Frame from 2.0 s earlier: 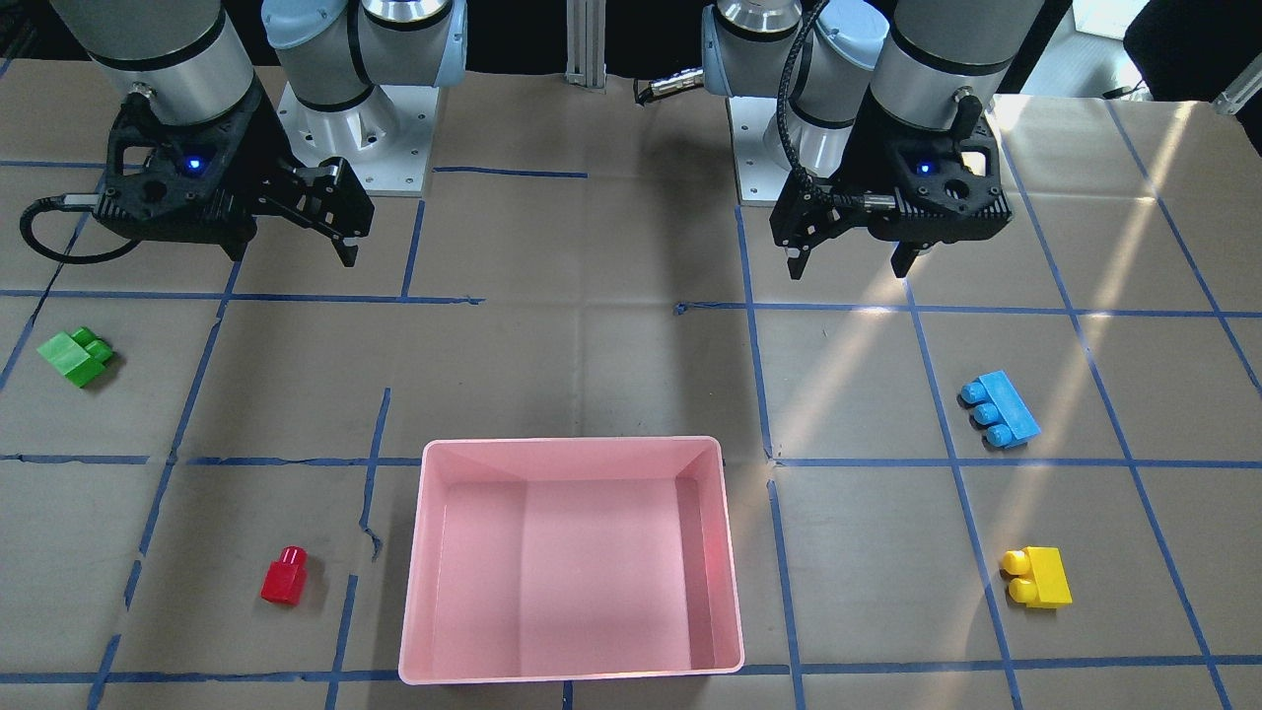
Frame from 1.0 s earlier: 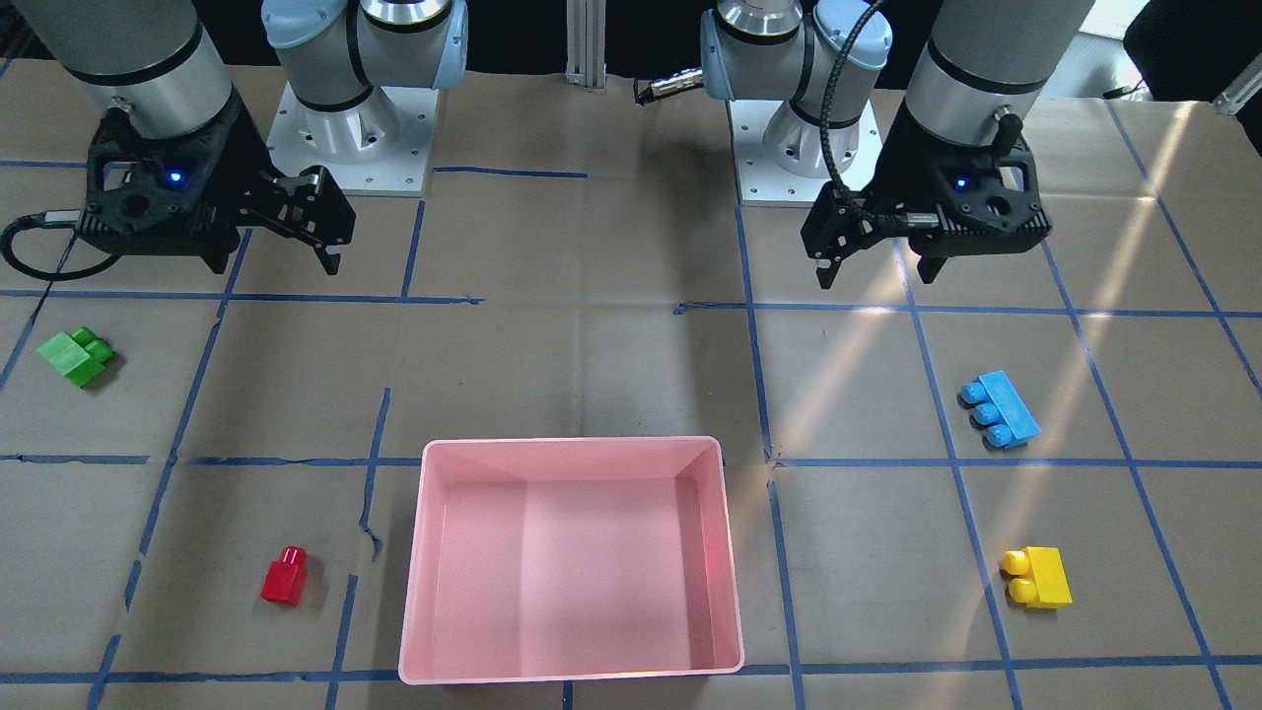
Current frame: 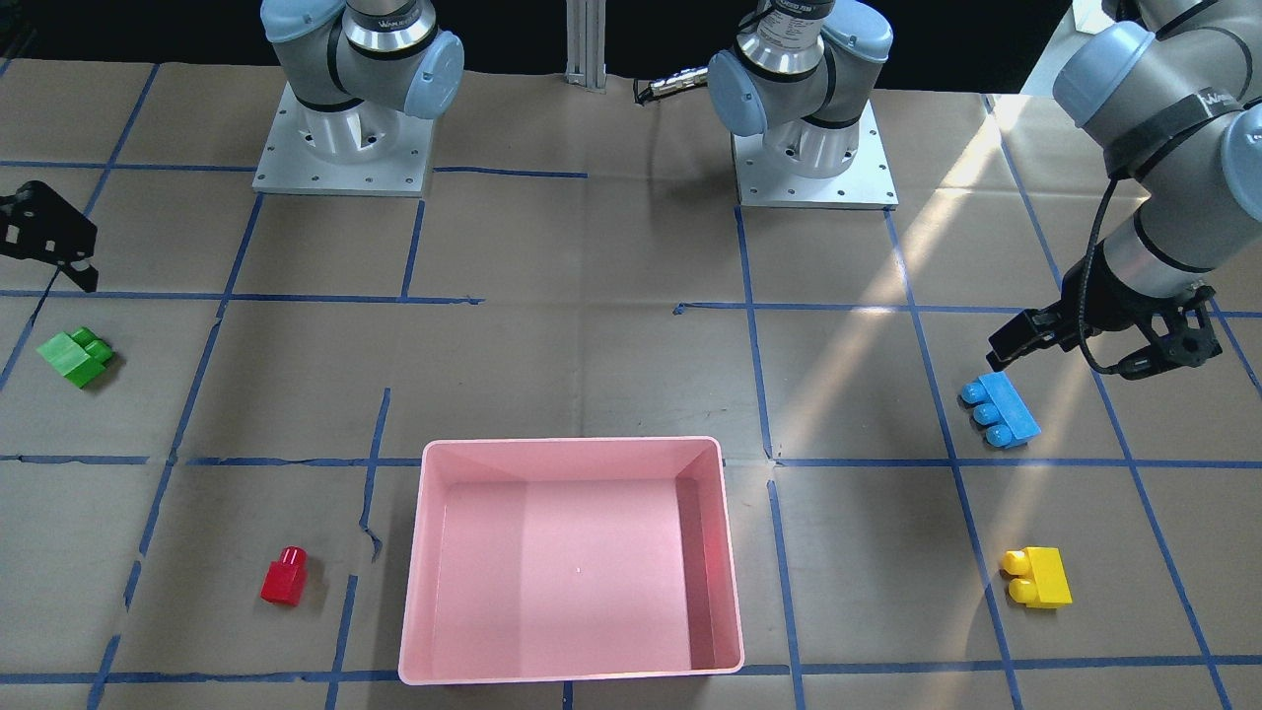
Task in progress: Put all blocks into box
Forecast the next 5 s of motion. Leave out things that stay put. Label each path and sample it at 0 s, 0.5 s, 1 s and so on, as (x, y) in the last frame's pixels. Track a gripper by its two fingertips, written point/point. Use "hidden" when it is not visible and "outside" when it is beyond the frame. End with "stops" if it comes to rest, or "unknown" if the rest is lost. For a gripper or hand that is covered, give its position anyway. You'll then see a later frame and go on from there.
blue block: (1000, 408) (1000, 408) (1000, 408) (1001, 410) (1003, 413) (1009, 418) (1025, 428) (935, 465) (847, 496) (761, 515) (676, 535)
robot's left gripper: (1053, 347)/(989, 365) (1029, 377)/(971, 393) (1024, 392)/(966, 401) (1021, 395)/(962, 403) (1013, 398)/(959, 405) (1007, 403)/(968, 407) (1022, 414)/(981, 418) (979, 448)/(932, 450) (806, 469)/(753, 464) (681, 507)/(629, 492) (651, 517)/(593, 498)
robot's right gripper: (91, 288)/outside outside outside (21, 235)/outside (60, 266)/outside (80, 299)/(18, 350) (83, 308)/(22, 359) (86, 325)/(26, 374) (96, 332)/(38, 382) (107, 332)/(53, 383) (110, 332)/(60, 381)

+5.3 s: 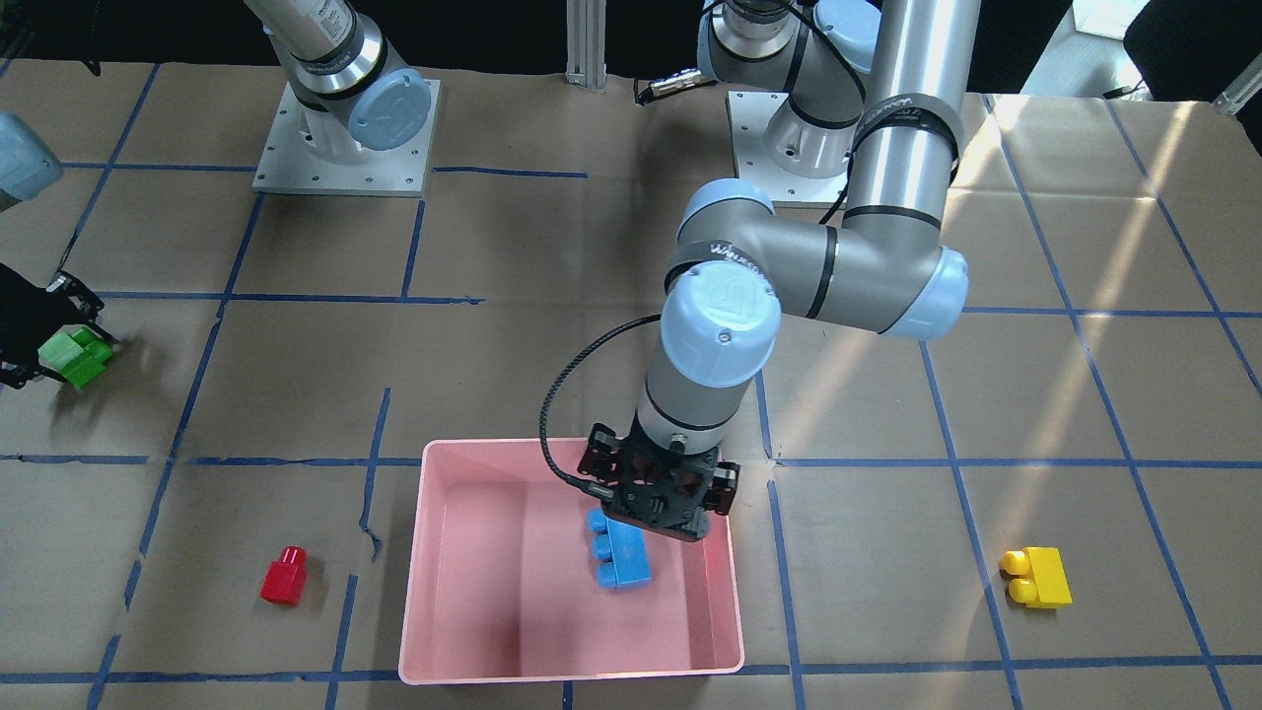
green block: (77, 357) (53, 351) (28, 345) (4, 339) (74, 371) (187, 417) (390, 492) (470, 520) (488, 524) (507, 529) (507, 529)
yellow block: (1037, 576) (1037, 576) (1037, 576) (1037, 576) (1040, 578) (1044, 579) (1051, 575) (980, 576) (869, 580) (759, 584) (682, 557)
robot's left gripper: (682, 514)/(604, 491) (853, 537)/(768, 532) (1039, 547)/(961, 555) (1089, 554)/(1014, 551) (1076, 569)/(1006, 566) (1055, 573)/(1007, 571) (1037, 565)/(1025, 565) (1031, 557)/(1020, 557) (952, 568)/(940, 567) (754, 564)/(743, 561) (653, 530)/(633, 523)
robot's right gripper: (106, 338)/(65, 378) (98, 339)/(62, 373) (70, 330)/(28, 365) (31, 332)/outside (67, 352)/(1, 387) (233, 405)/(166, 434) (439, 482)/(376, 503) (522, 510)/(465, 525) (529, 512)/(447, 533) (424, 518)/(331, 532) (327, 548)/(232, 556)

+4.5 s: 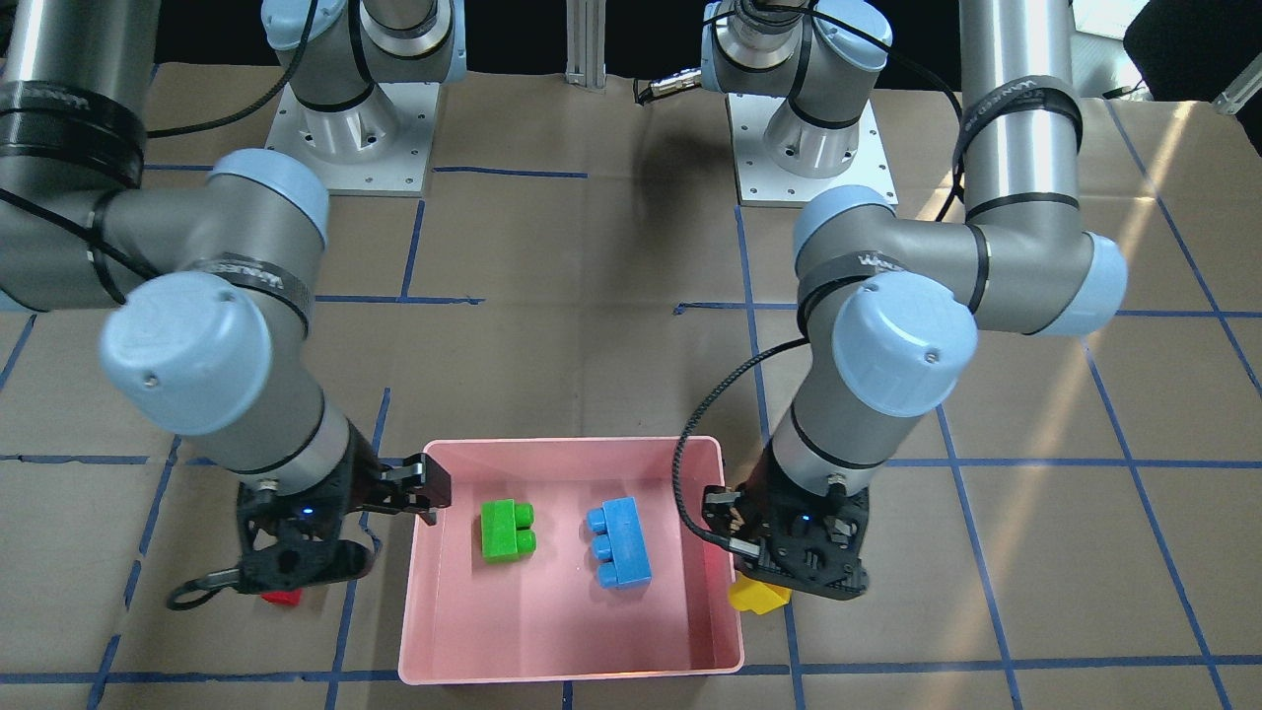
yellow block: (759, 584) (682, 557) (664, 526) (672, 503) stops
red block: (284, 576) (284, 576) (284, 576) (281, 577) (272, 582) (263, 586) (312, 572) (390, 548) (458, 544) (503, 573) (528, 598)
robot's left gripper: (754, 564)/(743, 561) (653, 530)/(633, 523) (673, 514)/(594, 489) (734, 427)/(645, 403) (821, 303)/(728, 286) (857, 257)/(766, 247) (892, 248)/(800, 242) (902, 245)/(809, 241) stops
robot's right gripper: (424, 518)/(331, 532) (327, 548)/(232, 556) (310, 593)/(220, 598) (310, 586)/(227, 587) (314, 577)/(253, 576) (295, 581)/(265, 580) (266, 576)/(231, 575) (409, 546)/(375, 543) (491, 535)/(448, 532) (501, 529)/(415, 522) (472, 489)/(380, 481)

